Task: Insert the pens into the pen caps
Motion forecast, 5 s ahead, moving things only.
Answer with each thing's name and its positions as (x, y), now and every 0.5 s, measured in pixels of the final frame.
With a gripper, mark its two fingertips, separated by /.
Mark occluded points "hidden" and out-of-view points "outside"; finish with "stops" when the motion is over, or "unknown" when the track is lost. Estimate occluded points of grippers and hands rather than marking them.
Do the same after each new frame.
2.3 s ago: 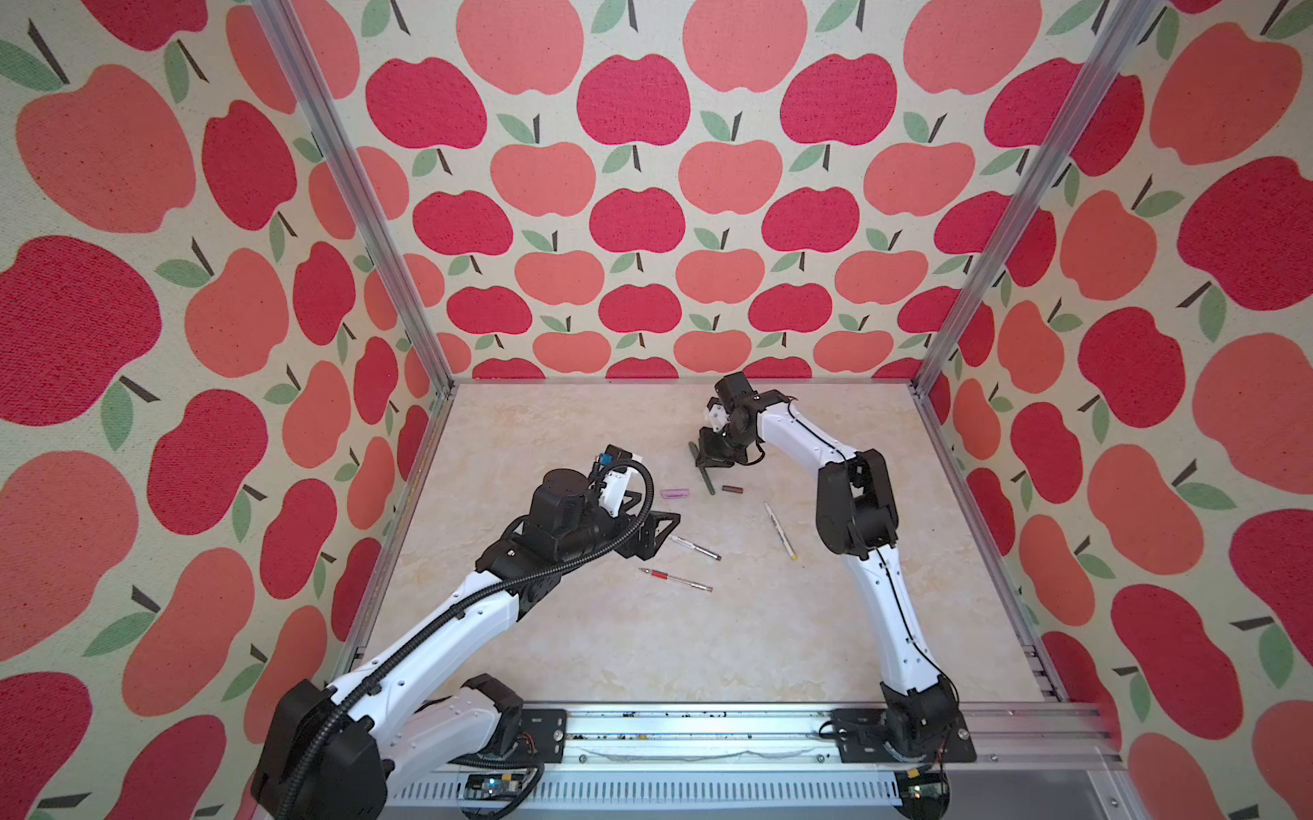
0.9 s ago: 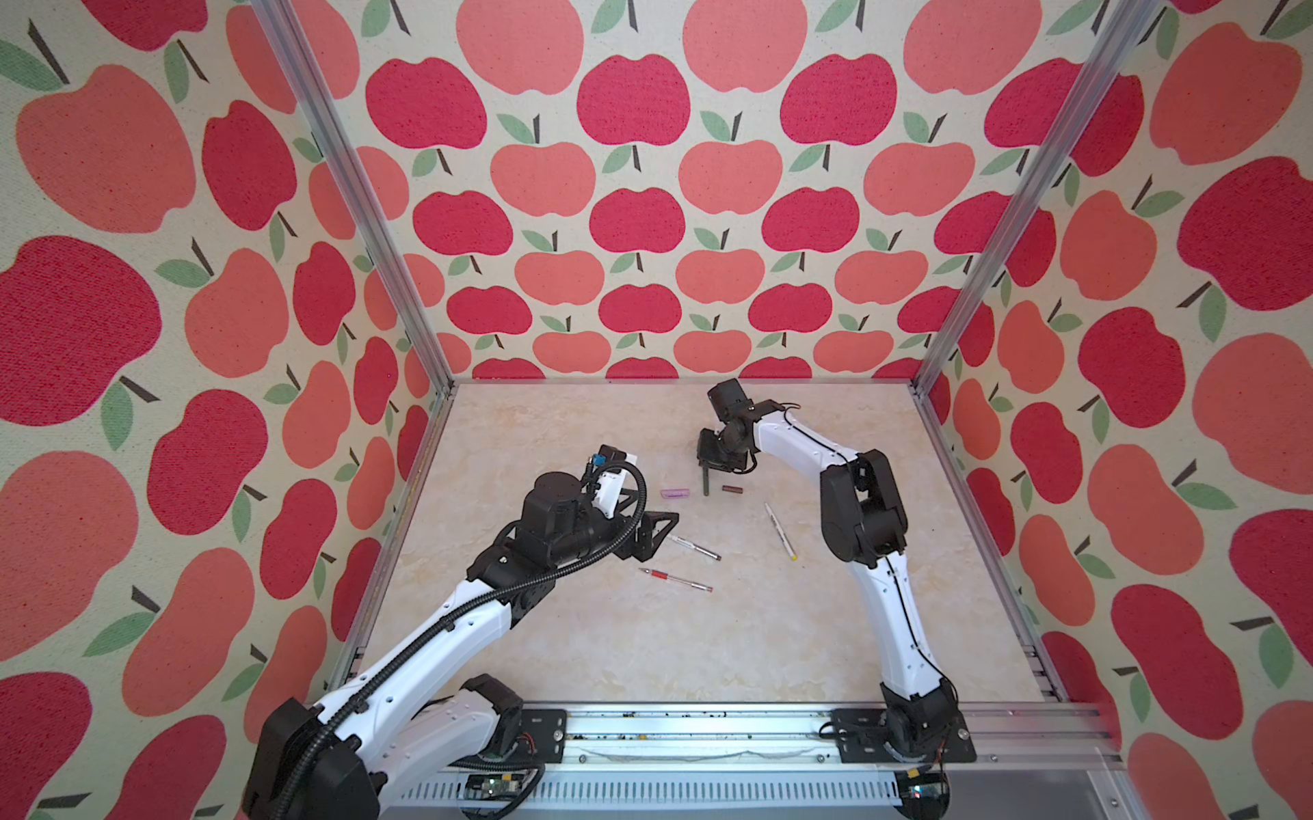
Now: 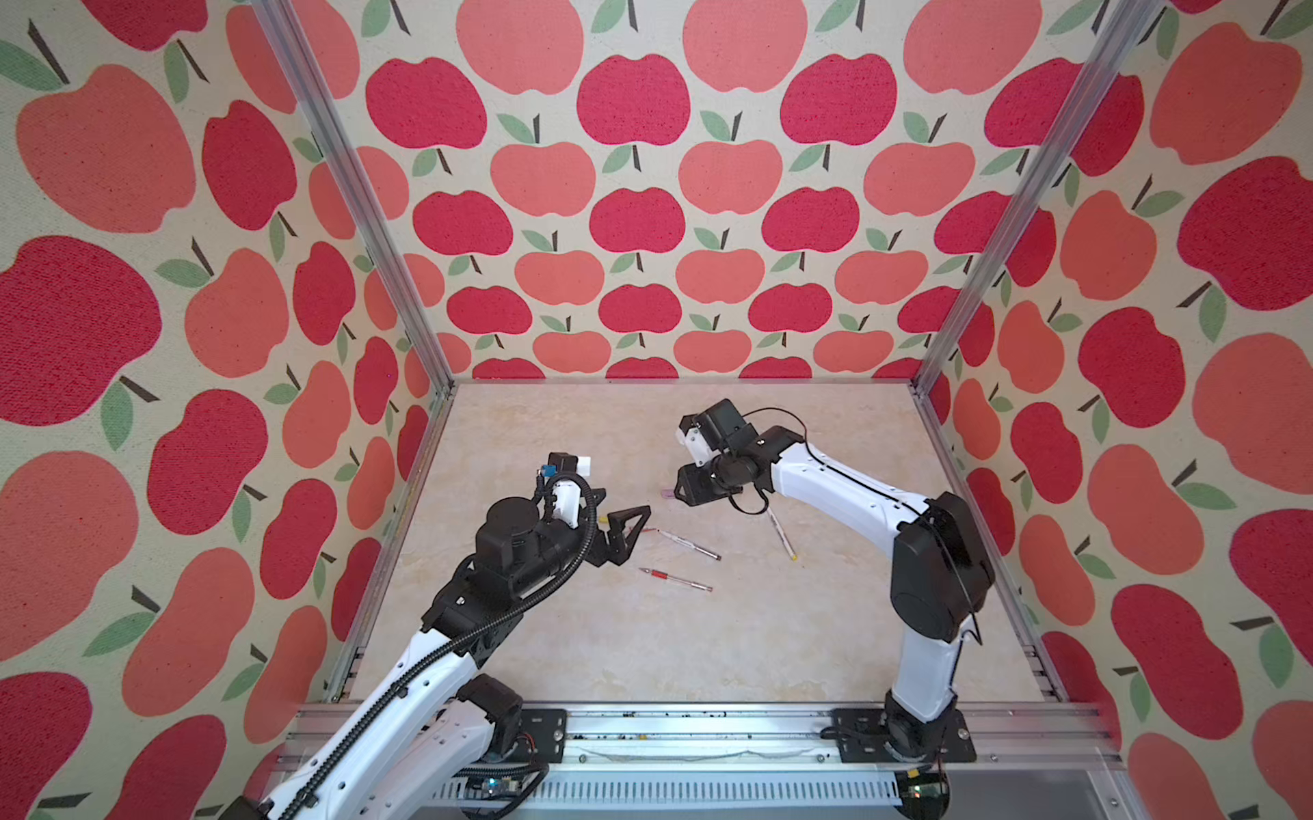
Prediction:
white pen with brown end: (691, 545) (691, 545) (692, 545) (694, 545) (695, 545) (699, 511) (695, 478) (683, 475) (675, 480) stops
left gripper: (650, 510)/(605, 492) (633, 515)/(591, 509) (635, 519)/(596, 517) (636, 518)/(597, 516) (636, 517)/(597, 515) (642, 515)/(605, 512) (661, 516)/(633, 506) (681, 514)/(662, 501) (690, 509)/(673, 498) stops
right gripper: (675, 494)/(689, 504) (669, 538)/(684, 547) (677, 546)/(689, 554) (680, 544)/(690, 551) (683, 545)/(691, 549) (689, 506)/(697, 512) (688, 473)/(695, 477) (677, 471)/(683, 473) (668, 474)/(675, 477) stops

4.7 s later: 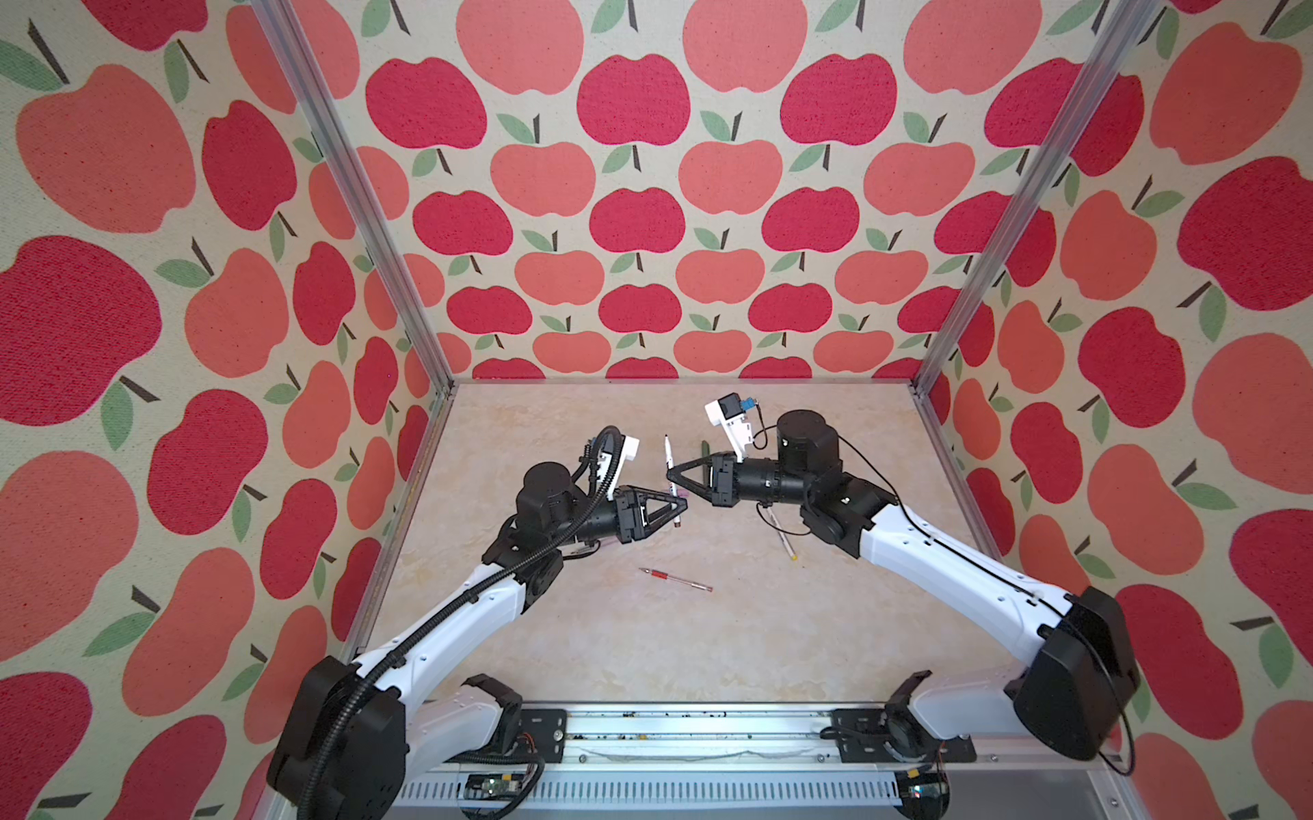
white pen with brown end: (673, 482) (673, 482) (664, 484) (656, 487) (652, 494) stops
left gripper: (687, 504)/(675, 498) (685, 502)/(677, 498) (676, 505)/(669, 500) (668, 508)/(662, 503) (664, 513)/(658, 509) stops
right gripper: (667, 474)/(673, 478) (667, 471)/(671, 478) (691, 465)/(696, 472) (711, 463)/(719, 472) (718, 479)/(733, 491) (718, 478)/(736, 494) (719, 475)/(738, 490) (721, 474)/(738, 485) (722, 476)/(736, 482) stops

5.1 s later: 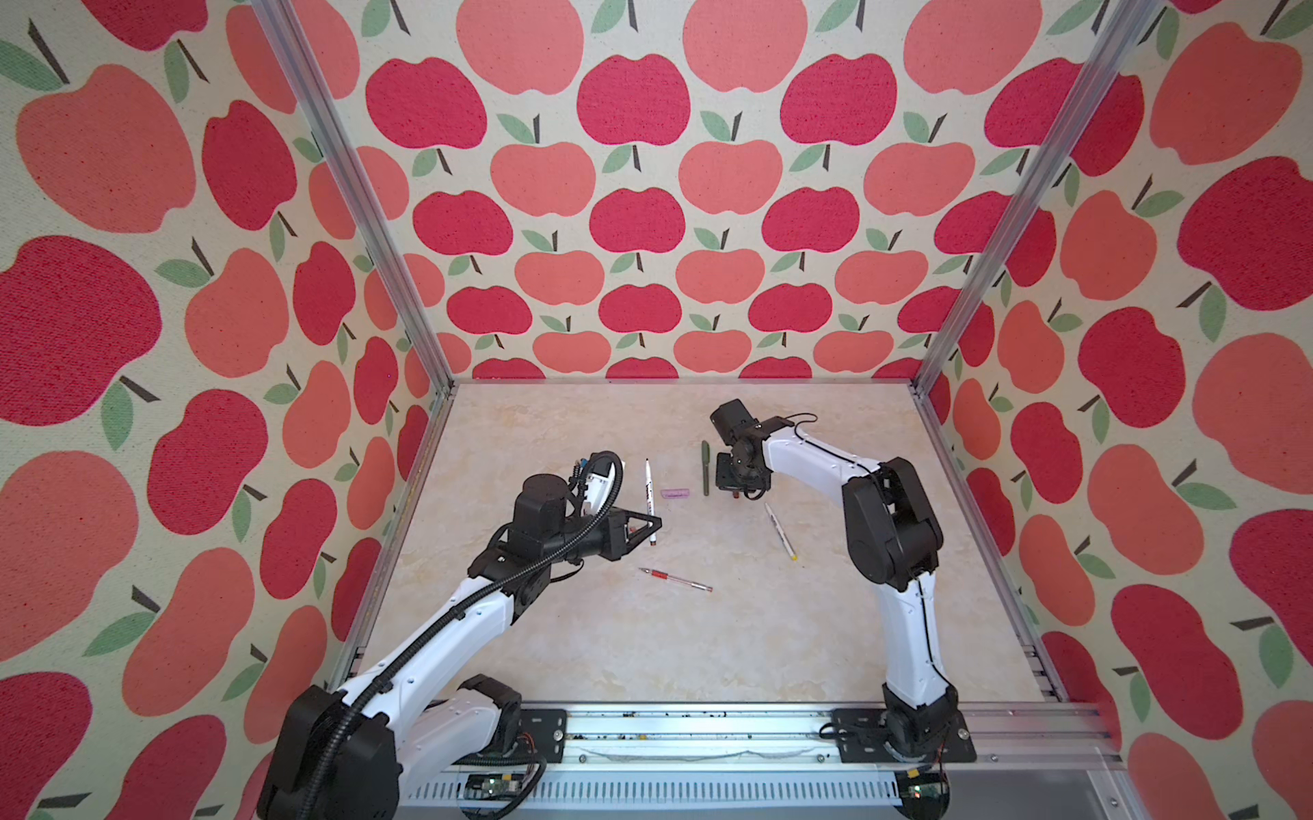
white pen with brown end: (650, 502) (672, 510) (693, 519) (695, 515) (695, 515) (695, 513) (695, 511) (694, 510) stops
brown pen cap: (734, 490) (727, 465) (720, 441) (706, 454) (702, 459) (700, 461) (697, 462) (693, 464) stops
left gripper: (663, 521)/(656, 517) (682, 530)/(676, 526) (702, 539)/(695, 535) (705, 537)/(699, 533) (706, 535)/(700, 531) (706, 533)/(700, 529) stops
right gripper: (726, 486)/(741, 488) (720, 458)/(731, 462) (714, 430)/(722, 437) (700, 442)/(708, 449) (696, 445)/(702, 451) (694, 448)/(700, 454) (691, 450)/(697, 456) (687, 452)/(693, 458) (682, 453)/(689, 459) stops

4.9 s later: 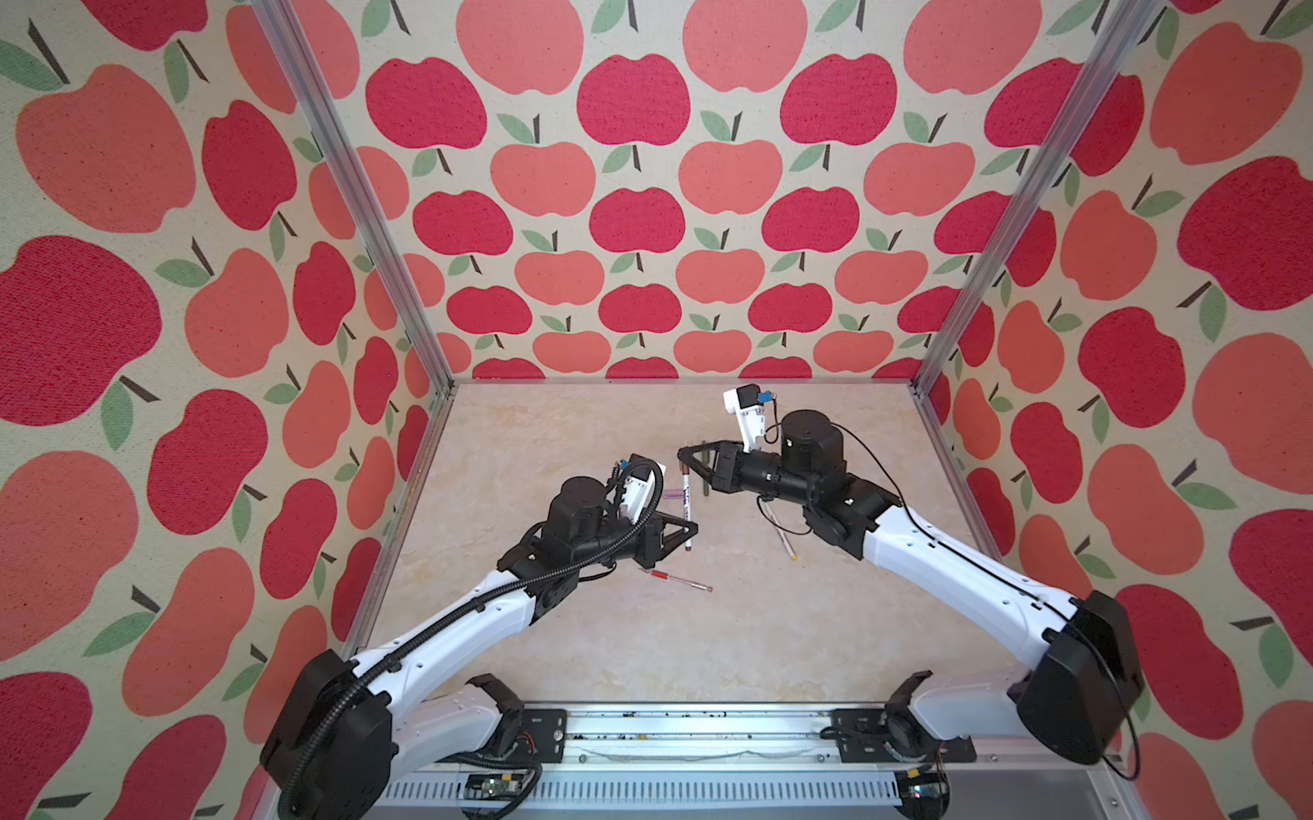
brown pen cap: (685, 461) (682, 464) (681, 465) (681, 453) (689, 467) (696, 483) (697, 485) (697, 480) (695, 470) (694, 460) (694, 451)
left gripper: (700, 527)/(693, 523) (693, 525)/(687, 521) (689, 525)/(683, 521) (687, 512)/(681, 508) (689, 529)/(681, 523) (691, 543)/(683, 536) (693, 542)/(684, 536) (693, 535)/(685, 529) (693, 524)/(685, 518) (692, 511)/(684, 506) (692, 499)/(683, 494)
right gripper: (677, 451)/(685, 457) (675, 453)/(684, 457) (675, 453)/(683, 455) (671, 486)/(685, 476) (689, 480)/(700, 465) (688, 478)/(698, 470) (686, 479)/(696, 474) (684, 476)/(695, 472) (683, 467)/(693, 463) (682, 457)/(692, 453) (681, 447)/(692, 443)

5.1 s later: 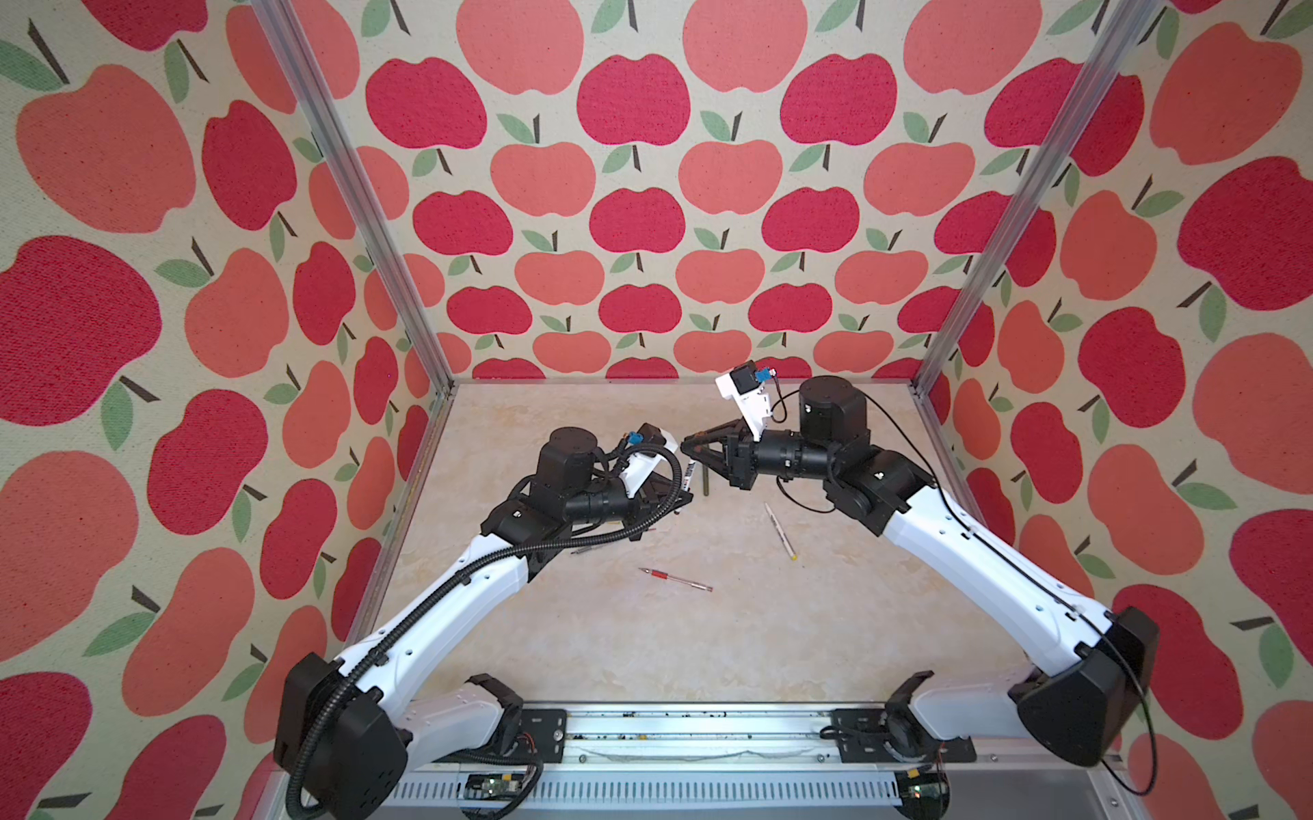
white pen with brown end: (685, 480) (685, 478) (685, 469) (693, 468) (699, 466) (705, 462) (715, 464) (727, 470) (739, 476) stops
brown pen cap: (693, 449) (693, 445) (689, 437) (696, 435) (702, 433) (711, 426) (718, 420) hidden hidden hidden hidden
left gripper: (691, 496)/(683, 492) (691, 492)/(683, 488) (693, 486)/(685, 480) (701, 486)/(693, 480) (707, 486)/(698, 479) (711, 493)/(695, 477) (707, 509)/(683, 483) (696, 520)/(668, 502) (687, 529)/(656, 517) stops
right gripper: (681, 445)/(691, 441) (681, 441)/(689, 437) (687, 476)/(700, 461) (689, 476)/(700, 465) (690, 472)/(700, 466) (696, 462)/(706, 459) (709, 458)/(717, 457) (722, 467)/(731, 466) (734, 474)/(745, 474) stops

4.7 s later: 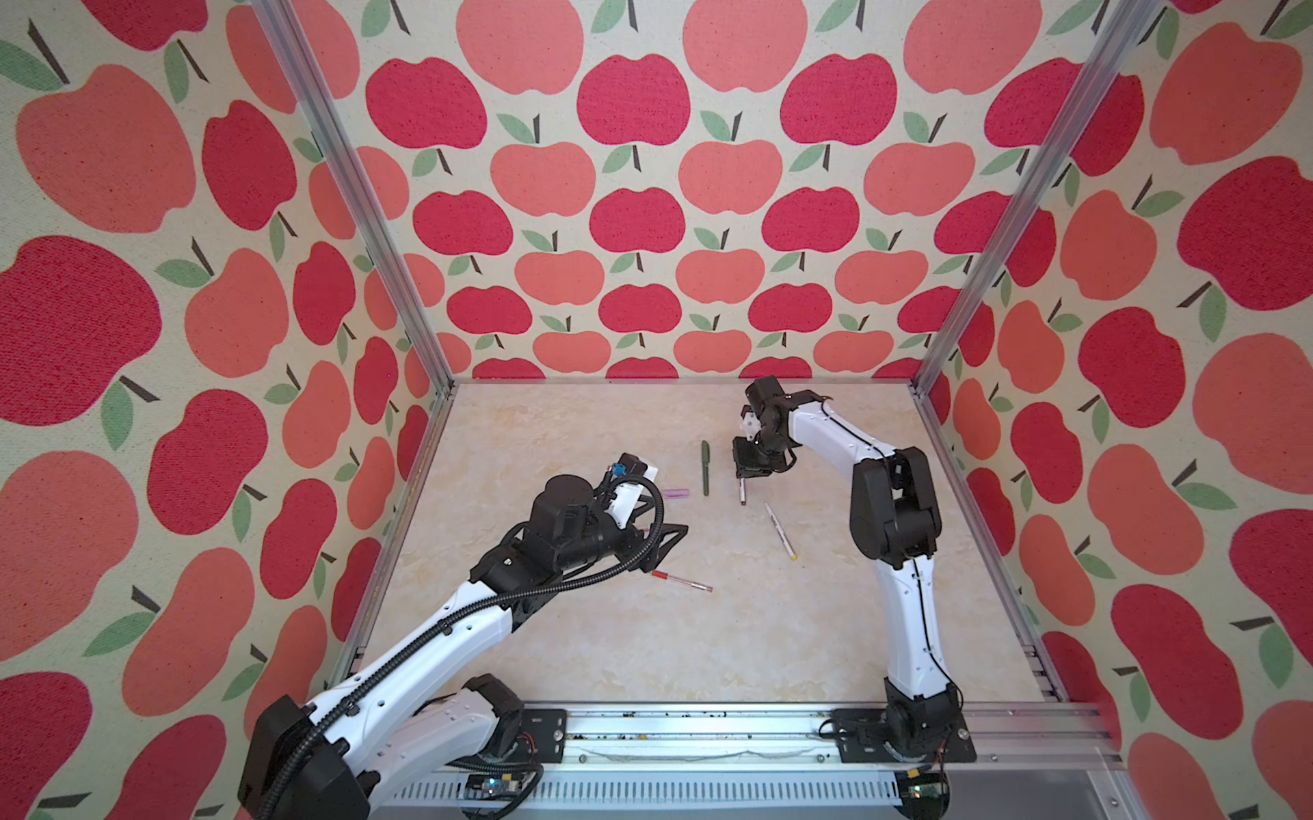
white pen with yellow end: (782, 533) (782, 533) (782, 533) (782, 533) (782, 533) (782, 533) (782, 533) (782, 533) (778, 525) (775, 517) (771, 508)
left gripper: (689, 529)/(659, 517) (689, 529)/(659, 517) (688, 528)/(658, 516) (687, 526)/(657, 515) (685, 525)/(656, 515) (685, 523)/(654, 512) (675, 521)/(634, 486) (656, 504)/(628, 500) stops
right gripper: (734, 474)/(747, 474) (732, 465)/(745, 465) (732, 466)/(745, 466) (732, 467)/(746, 467) (732, 467)/(747, 467) (732, 469)/(749, 469) (749, 459)/(763, 467) (773, 517)/(788, 521) (771, 512)/(784, 517) (768, 508)/(780, 512) (765, 504)/(775, 508)

